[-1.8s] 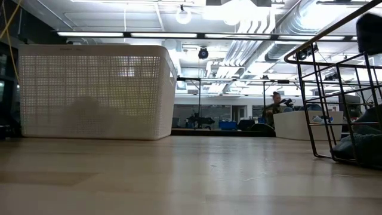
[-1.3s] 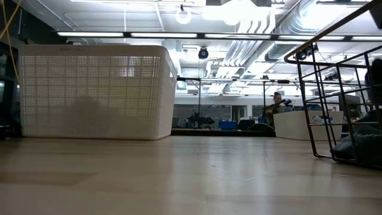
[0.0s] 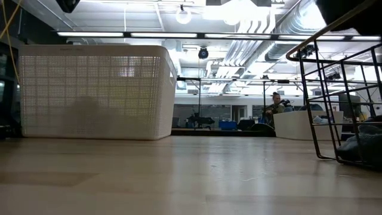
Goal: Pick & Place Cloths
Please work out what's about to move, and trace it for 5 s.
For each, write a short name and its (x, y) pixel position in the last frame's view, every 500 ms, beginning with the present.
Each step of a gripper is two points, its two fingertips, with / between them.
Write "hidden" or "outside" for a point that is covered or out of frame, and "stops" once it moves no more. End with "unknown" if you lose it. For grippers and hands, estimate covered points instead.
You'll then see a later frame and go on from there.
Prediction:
black cloth: (355, 14) (365, 51) hidden hidden hidden hidden (373, 57) (364, 48) (356, 55) (355, 67) (358, 67)

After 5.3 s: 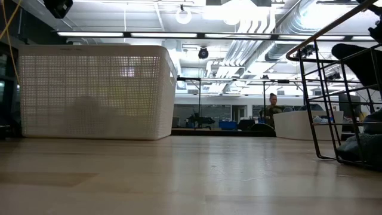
black cloth: (364, 67) (366, 85) (365, 91) stops
robot's left gripper: outside outside outside outside outside outside outside (87, 5)/outside (88, 15)/outside (90, 23)/outside (89, 24)/outside
robot's right gripper: outside outside outside outside outside outside outside outside outside/(285, 25) (296, 25)/(281, 52) (286, 56)/(280, 75)

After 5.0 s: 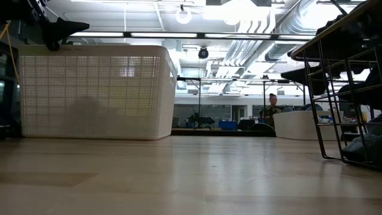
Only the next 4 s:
robot's left gripper: (89, 24)/outside (89, 24)/outside (90, 32)/(81, 6) (86, 32)/(65, 4) (75, 38)/(37, 7) (82, 45)/(51, 22) (83, 49)/(53, 33) stops
robot's right gripper: (286, 56)/(280, 75) (286, 59)/(281, 80) (292, 59)/(283, 79) (298, 54)/(285, 75) (302, 51)/(287, 72) stops

